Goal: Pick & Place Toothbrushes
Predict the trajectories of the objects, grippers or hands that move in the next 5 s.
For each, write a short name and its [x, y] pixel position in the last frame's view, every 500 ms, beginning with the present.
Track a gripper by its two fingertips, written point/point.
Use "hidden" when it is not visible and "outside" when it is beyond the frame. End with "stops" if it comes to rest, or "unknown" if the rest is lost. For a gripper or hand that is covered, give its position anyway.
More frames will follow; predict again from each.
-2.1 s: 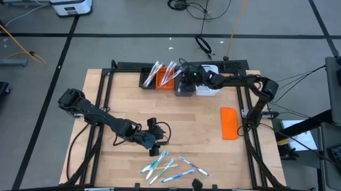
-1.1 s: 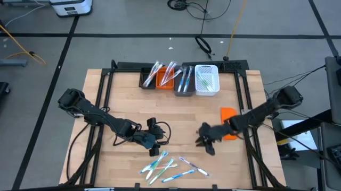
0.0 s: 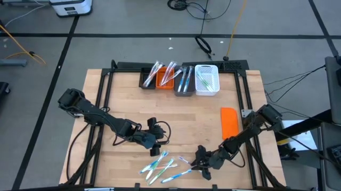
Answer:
purple and white toothbrush: [194, 167] [193, 166] [192, 166] [191, 166] [190, 166] [188, 161] stops
robot's right gripper: [191, 169]/[191, 166] [189, 166]/[189, 164] [189, 163]/[189, 161] [189, 163]/[189, 161] [189, 164]/[189, 164] [188, 158]/[188, 158] [189, 155]/[189, 155] [185, 161]/[185, 155] [184, 161]/[184, 155] [184, 161]/[184, 156] [184, 158]/[184, 158]

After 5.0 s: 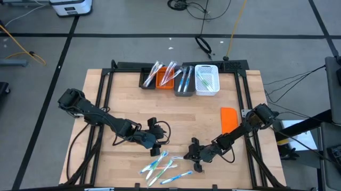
purple and white toothbrush: [187, 159] [188, 146] [188, 132] [188, 124] [188, 125] [187, 125] [177, 114] [165, 94] [161, 80] [163, 78] [166, 76]
robot's left gripper: [166, 132]/[168, 141] [169, 132]/[170, 141] [177, 124]/[179, 132] [182, 118]/[184, 127] [183, 122]/[183, 123] [183, 123]/[183, 123] [176, 113]/[176, 114] [168, 91]/[168, 91] [162, 76]/[162, 76] [160, 71]/[160, 71] [164, 72]/[164, 72]
robot's right gripper: [184, 158]/[184, 158] [185, 143]/[185, 143] [187, 127]/[187, 127] [186, 122]/[186, 122] [185, 120]/[185, 120] [185, 121]/[185, 119] [185, 122]/[188, 113] [186, 124]/[188, 116] stops

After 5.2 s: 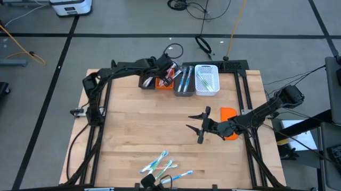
green and white toothbrush: [156, 166] [156, 166] [156, 166] [156, 166] [156, 166] [156, 166] [156, 166] [156, 166] [158, 159] [161, 152] [165, 144]
robot's left gripper: [164, 72]/[164, 72] [163, 71]/[164, 72] [162, 70]/[165, 73] [163, 69]/[167, 73] [161, 96]/[164, 101] [158, 131]/[160, 137] [158, 152]/[161, 159] [159, 156]/[162, 162] [161, 158]/[162, 160] [164, 157]/[164, 157] [169, 139]/[169, 139]

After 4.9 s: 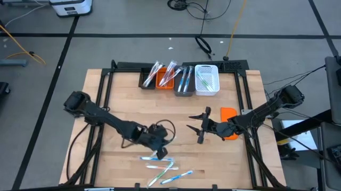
green and white toothbrush: [163, 146] [173, 135] [183, 125] [187, 126] [189, 125] [193, 115] [199, 98] [204, 81] [206, 78] [207, 76] [210, 75]
robot's left gripper: [168, 144]/[168, 144] [180, 125]/[180, 125] [188, 122]/[188, 122] [191, 122]/[191, 122] [191, 122]/[191, 123] [184, 113]/[186, 123] [179, 119]/[181, 128] stops
robot's right gripper: [187, 125]/[189, 117] [185, 129]/[187, 121] [185, 131]/[186, 123] [185, 129]/[185, 124] [185, 127]/[185, 126] [188, 120]/[188, 120] [196, 97]/[196, 96] [203, 82]/[204, 82] [205, 79]/[205, 79] [206, 79]/[206, 78] [209, 74]/[209, 74]

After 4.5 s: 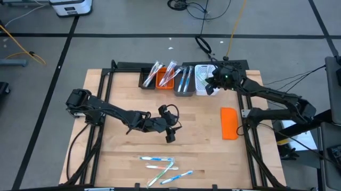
robot's left gripper: [179, 117]/[182, 126] [179, 117]/[182, 126] [179, 117]/[182, 126] [179, 117]/[182, 126] [177, 118]/[180, 127] [175, 124]/[177, 133] [170, 132]/[172, 141] stops
robot's right gripper: [206, 79]/[206, 78] [209, 74]/[209, 74] [209, 82]/[210, 82] [209, 83]/[211, 82] [209, 81]/[213, 79] [198, 96]/[200, 93] [193, 129]/[193, 125] [195, 154]/[194, 149] [192, 173]/[190, 168] [190, 176]/[189, 171] [190, 173]/[190, 173]

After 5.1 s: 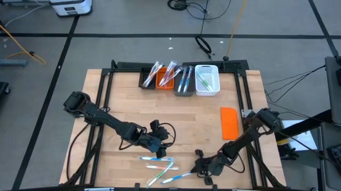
blue and white toothbrush: [177, 177] [179, 166] [176, 155] [172, 153] [172, 150] [174, 147] [182, 140] [187, 134] stops
robot's left gripper: [170, 134]/[172, 143] [171, 136]/[173, 145] [173, 147]/[173, 156] [166, 150]/[167, 158] [165, 154]/[165, 155] [167, 151]/[167, 151] [174, 142]/[174, 143] [182, 140]/[182, 140] [183, 139]/[183, 140] [183, 136]/[183, 137] [181, 132]/[182, 138]
robot's right gripper: [191, 173]/[191, 173] [194, 162]/[194, 162] [190, 153]/[190, 153] [186, 149]/[186, 149] [186, 148]/[186, 148] [187, 149]/[187, 147] [192, 152]/[191, 144] [189, 146]/[188, 138] [184, 138]/[184, 130] [183, 135]/[183, 134] [183, 135]/[183, 134]

